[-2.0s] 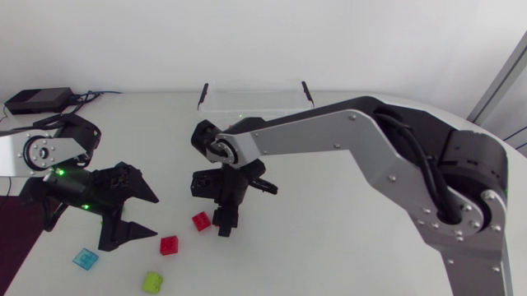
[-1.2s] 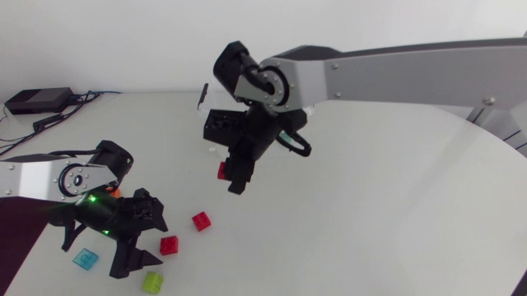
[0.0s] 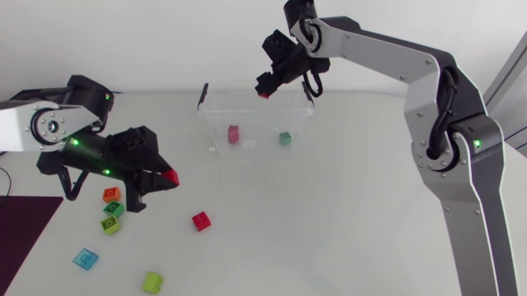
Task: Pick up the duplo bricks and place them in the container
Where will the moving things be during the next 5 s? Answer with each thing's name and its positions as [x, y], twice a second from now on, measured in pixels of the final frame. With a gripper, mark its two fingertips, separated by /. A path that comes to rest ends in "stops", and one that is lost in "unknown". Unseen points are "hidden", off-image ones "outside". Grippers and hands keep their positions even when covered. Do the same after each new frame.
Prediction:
red duplo brick: [264, 92] [263, 139] hidden hidden hidden hidden hidden hidden [261, 141] stops
red duplo brick: [170, 178] [200, 88] [221, 87] hidden hidden hidden hidden hidden hidden hidden [226, 137]
red duplo brick: [201, 221] [201, 221] [201, 221] [201, 221] [201, 221] [201, 221] [201, 221] [204, 208] [225, 157] [261, 102] [280, 76]
lime green duplo brick: [152, 283] [152, 283] [152, 283] [152, 283] [152, 283] [152, 283] [152, 283] [154, 280] [165, 249] [187, 182] [211, 112]
red duplo brick: [233, 137] [233, 137] [233, 137] hidden hidden hidden hidden hidden [245, 141] stops
robot's left gripper: [175, 178]/[177, 190] [202, 89]/[208, 98] [221, 82]/[230, 90] [170, 92]/[186, 118] [149, 175]/[150, 211] [144, 223]/[135, 268] [158, 258]/outside [165, 260]/outside [164, 271]/[158, 288] [181, 194]/[179, 209] [215, 112]/[219, 122]
robot's right gripper: [259, 93]/[272, 84] [254, 104]/[277, 86] [235, 157]/[256, 129] [218, 221]/[226, 185] [201, 238]/[202, 201] [203, 243]/[202, 210] [205, 240]/[203, 213] [207, 233]/[206, 222] [228, 155]/[231, 144] [262, 104]/[269, 96] [278, 85]/[286, 80]

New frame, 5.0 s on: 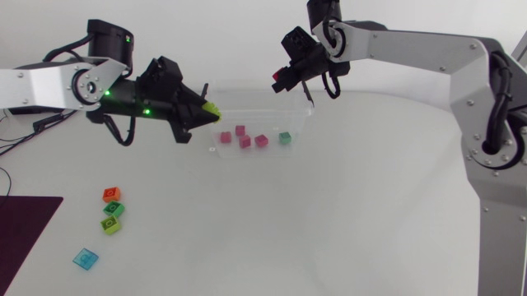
red duplo brick: [280, 76] [281, 128] stops
lime green duplo brick: [211, 112] [231, 102] [233, 133] [228, 146] stops
orange duplo brick: [111, 195] [111, 195] [111, 195] [111, 195] [111, 195] [111, 195] [111, 195] [111, 195] [111, 195] [111, 196] [137, 146]
robot's left gripper: [215, 112]/[219, 122] [234, 81]/[241, 87] [220, 75]/[240, 89] [163, 64]/[191, 80] [118, 103]/[148, 117] [101, 134]/[131, 146] [94, 164]/[119, 180] [96, 169]/[107, 194] [109, 177]/[110, 204] [115, 196]/[114, 206] [133, 146]/[131, 156]
robot's right gripper: [278, 85]/[286, 80] [280, 87]/[303, 71] [332, 73]/[369, 55] [387, 105]/[431, 97] [406, 139]/[452, 134] [426, 153]/[477, 151] [448, 171]/[507, 172] [448, 181]/[505, 184] stops

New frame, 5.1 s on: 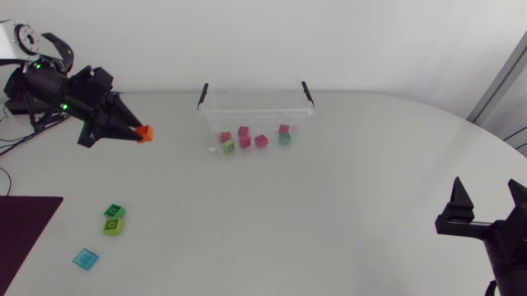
orange duplo brick: [144, 134] [189, 135] [234, 136] [250, 139] stops
green duplo brick: [114, 212] [114, 212] [114, 212] [114, 212] [114, 212] [114, 212] [115, 212] [120, 198] [160, 142] [215, 89] [236, 113]
red duplo brick: [245, 141] [248, 142] [251, 143] [264, 149] stops
robot's left gripper: [145, 131]/[144, 140] [206, 77]/[210, 85] [221, 79]/[233, 96] [148, 71]/[164, 96] [107, 151]/[114, 182] [106, 181]/[101, 215] [121, 194]/[110, 226] [121, 208]/[116, 219] [159, 136]/[157, 148] [219, 82]/[224, 91] [212, 76]/[227, 97]

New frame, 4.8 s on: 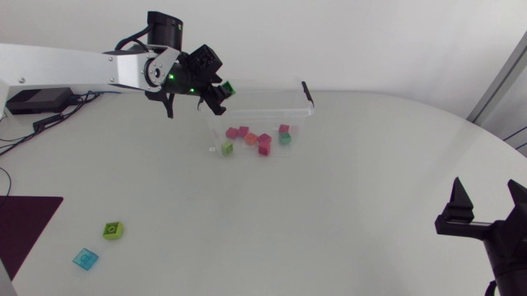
green duplo brick: [226, 90] [251, 148] stops
lime green duplo brick: [113, 230] [113, 230] [113, 230] [113, 230] [114, 230] [140, 190] [207, 114] [234, 85] [241, 129] [242, 141] [242, 141]
robot's left gripper: [222, 83]/[232, 97] [151, 54]/[173, 84] [121, 169]/[126, 205] [118, 205]/[112, 242] [119, 220]/[114, 242] [142, 190]/[139, 202] [213, 109]/[218, 118] [231, 85]/[238, 91] [221, 72]/[244, 89] [143, 48]/[179, 65] [98, 87]/[138, 99]

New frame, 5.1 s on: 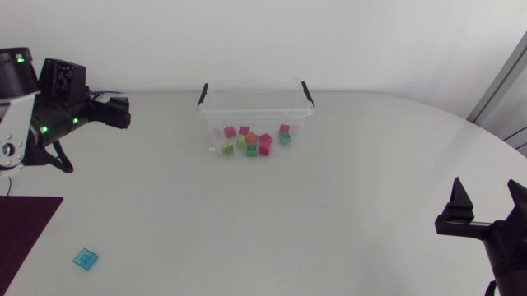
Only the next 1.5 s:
robot's left gripper: [91, 92]/[132, 104] [48, 108]/[97, 116] [49, 143]/[98, 151] [55, 157]/[103, 163]
robot's right gripper: [448, 182]/[505, 185] [448, 182]/[505, 184] [438, 183]/[493, 183] [432, 182]/[485, 182]

